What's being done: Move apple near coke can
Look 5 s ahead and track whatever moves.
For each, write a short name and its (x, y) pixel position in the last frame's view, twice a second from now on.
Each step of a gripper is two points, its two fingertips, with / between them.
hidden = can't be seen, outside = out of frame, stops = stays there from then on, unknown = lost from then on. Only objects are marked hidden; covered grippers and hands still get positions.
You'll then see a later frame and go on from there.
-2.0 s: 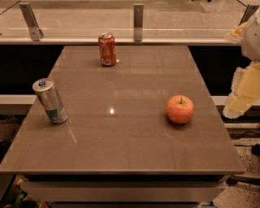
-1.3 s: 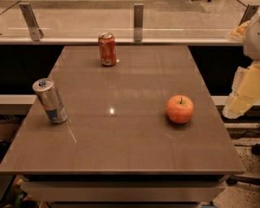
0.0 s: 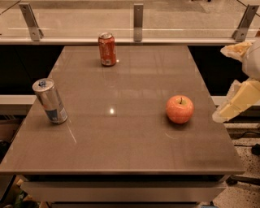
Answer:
robot gripper with yellow fingers: (222, 50)/(215, 118) (219, 56)/(213, 119) (219, 57)/(214, 117) (219, 59)/(215, 117) (218, 63)/(216, 120) (209, 68)/(208, 124) (200, 72)/(200, 127) (190, 79)/(191, 129) (180, 87)/(181, 131) (176, 94)/(177, 121) (175, 94)/(175, 121)

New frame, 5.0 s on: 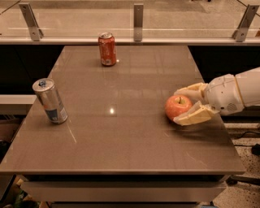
red apple: (179, 109) (177, 108) (175, 105) (173, 94) (173, 79) (169, 64) (163, 54) (156, 52) (149, 50) (145, 51) (141, 53)
robot gripper with yellow fingers: (175, 94)/(175, 121) (173, 93)/(173, 120) (171, 90)/(171, 117) (170, 79)/(169, 104) (171, 64)/(168, 89) (168, 50)/(165, 74) (163, 39)/(158, 63) (156, 38)/(152, 61) (149, 37)/(145, 58) (145, 39)/(140, 59) (141, 41)/(136, 61)

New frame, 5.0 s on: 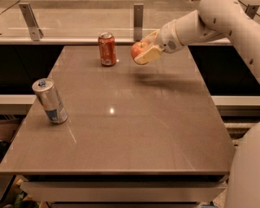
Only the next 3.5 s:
red apple: (141, 53) (137, 55) (132, 57) (131, 59) (130, 60) (129, 61) stops
robot gripper with yellow fingers: (141, 41)/(136, 61) (137, 43)/(133, 62) (132, 46)/(127, 64) (131, 47)/(126, 66) (130, 48)/(125, 67) (130, 49)/(125, 68) (129, 50)/(124, 68) (129, 48)/(123, 73)

